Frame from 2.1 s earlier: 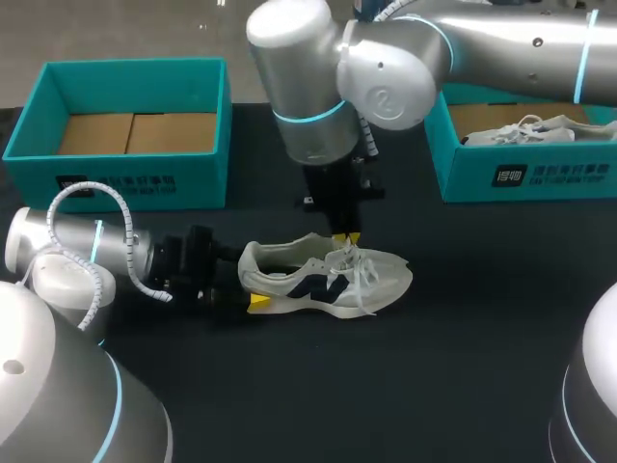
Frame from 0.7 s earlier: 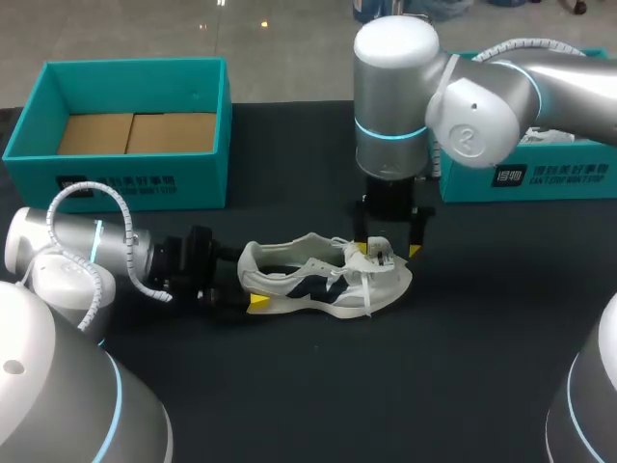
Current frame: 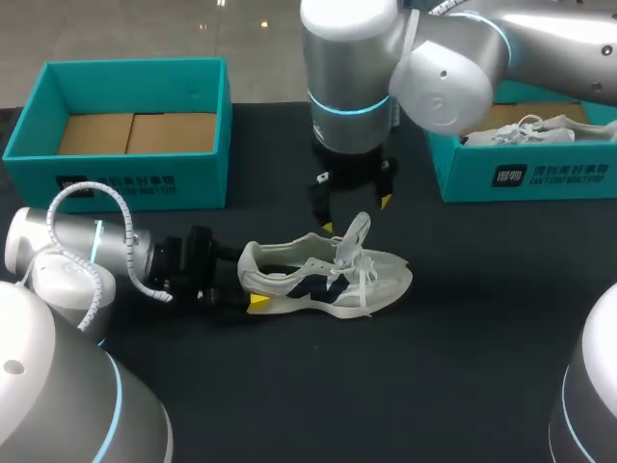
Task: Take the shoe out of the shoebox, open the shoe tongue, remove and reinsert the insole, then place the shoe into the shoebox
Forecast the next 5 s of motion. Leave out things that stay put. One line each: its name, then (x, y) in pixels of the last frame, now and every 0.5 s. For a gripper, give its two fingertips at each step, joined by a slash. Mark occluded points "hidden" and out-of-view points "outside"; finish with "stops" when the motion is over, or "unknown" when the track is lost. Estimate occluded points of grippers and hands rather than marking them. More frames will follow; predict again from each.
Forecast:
robot's right gripper: (330, 228)/(375, 206) (315, 228)/(352, 198) (317, 228)/(348, 192) (332, 229)/(341, 187) (331, 226)/(335, 186) (315, 207)/(315, 198) (308, 217)/(308, 217) (298, 246)/(298, 246) (312, 260)/(312, 260) (313, 270)/(313, 270) (311, 274)/(311, 267)

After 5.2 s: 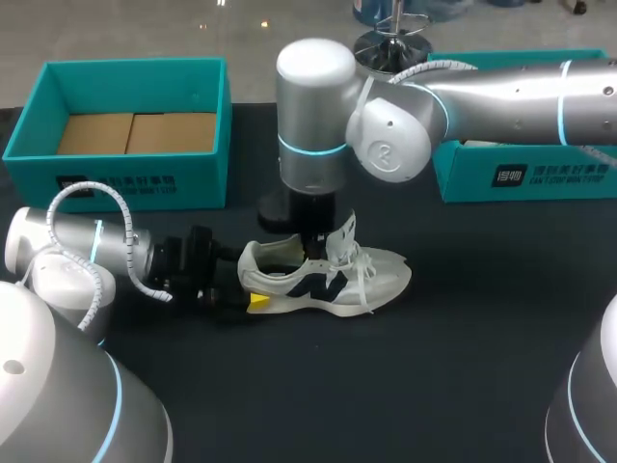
black insole: (323, 283) (322, 284) (325, 286) (321, 275) (318, 265) (310, 261) (302, 258) (301, 259) (298, 257) (287, 249) (285, 248)
robot's right gripper: (310, 273)/(310, 266) (304, 285)/(303, 273) (309, 282)/(309, 282) (319, 262)/(319, 262) (312, 240)/(312, 240) (295, 231)/(295, 231) (287, 234)/(286, 234) (288, 242)/(282, 231) (288, 241)/(288, 240) (277, 230)/(277, 229) (273, 228)/(273, 228)

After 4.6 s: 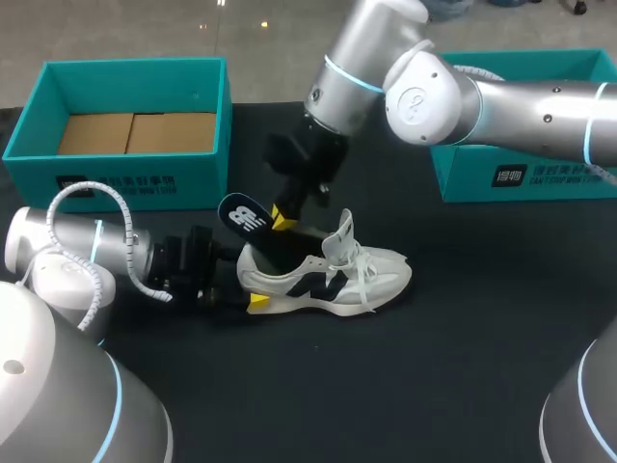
black insole: (285, 248) (285, 248) (279, 240) (273, 212) (273, 163) (273, 145) (287, 139) (298, 132) (303, 132) (315, 141) (338, 164)
robot's right gripper: (276, 229)/(275, 228) (273, 228)/(273, 228) (272, 226)/(272, 226) (267, 192)/(267, 191) (268, 142)/(268, 141) (271, 124)/(271, 124) (278, 120)/(278, 119) (301, 101)/(301, 101) (307, 108)/(307, 108) (321, 115)/(321, 115) (346, 134)/(346, 133)

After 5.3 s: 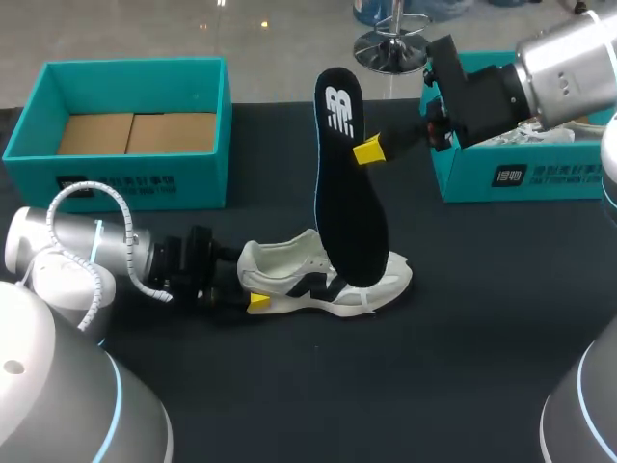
black insole: (349, 182) (349, 198) stops
robot's left gripper: (265, 268)/(267, 300) (265, 269)/(267, 300) (265, 269)/(267, 300) (265, 269)/(266, 302) (264, 259)/(263, 297) (263, 255)/(261, 292) (263, 255)/(261, 292) (264, 255)/(261, 293) (259, 248)/(257, 288) (256, 233)/(255, 272) (257, 234)/(253, 275)
robot's right gripper: (356, 155)/(356, 155) (359, 172)/(359, 171) stops

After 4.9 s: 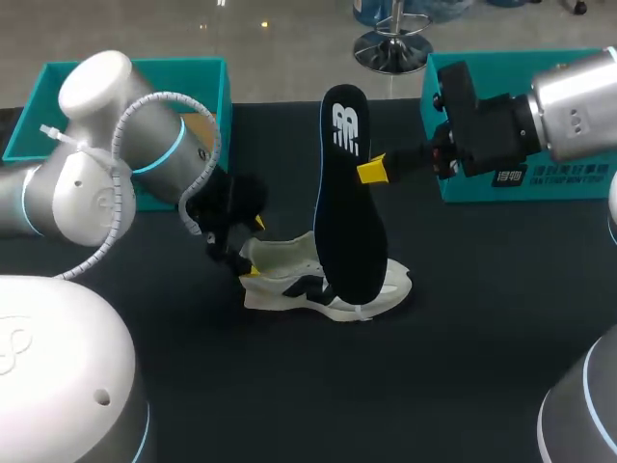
white sneaker: (323, 276) (323, 276) (323, 276) (323, 276) (323, 276) (323, 276) (323, 276) (323, 276) (322, 272) (317, 259) (313, 247)
robot's left gripper: (258, 233)/(254, 274) (251, 229)/(248, 270) (254, 225)/(249, 266) (255, 225)/(250, 266) (265, 213)/(259, 254) (298, 210)/(291, 250) (316, 218)/(308, 255) (316, 241)/(313, 253) (315, 245)/(315, 248) (311, 233)/(310, 234) (308, 222)/(306, 223)

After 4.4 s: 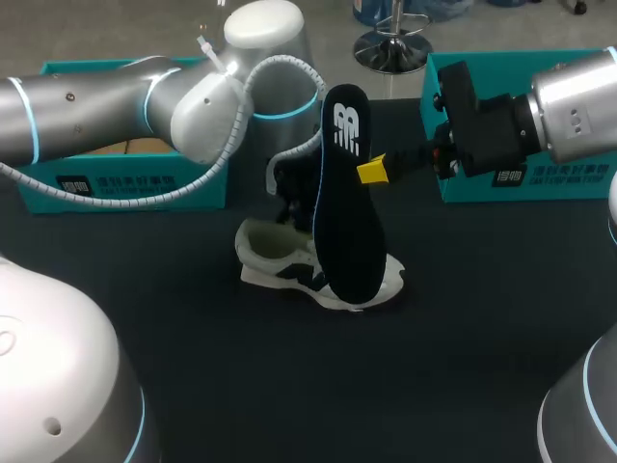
white sneaker: (318, 262) (314, 250) (310, 237) (314, 232) (325, 235) (333, 240) stops
black insole: (349, 200) (349, 200) (349, 200) (349, 200) (349, 200) (349, 200) (349, 200) (349, 200) (371, 173) (390, 139) (391, 132)
robot's left gripper: (313, 236)/(311, 238) (308, 223)/(306, 224) (311, 214)/(308, 215) (326, 211)/(323, 210) (333, 217)/(330, 217) (348, 223)/(339, 222) (365, 201)/(325, 207) (376, 161)/(331, 181) (374, 132)/(332, 162) (367, 119)/(326, 151) (369, 114)/(328, 147)
robot's right gripper: (360, 175)/(360, 175) (360, 175)/(360, 175) (360, 175)/(360, 175) (360, 175)/(360, 175) (360, 175)/(360, 175) (360, 175)/(360, 175) (360, 175)/(360, 175) (360, 175)/(360, 175) (386, 146)/(387, 146) (407, 112)/(407, 112) (406, 111)/(406, 111)

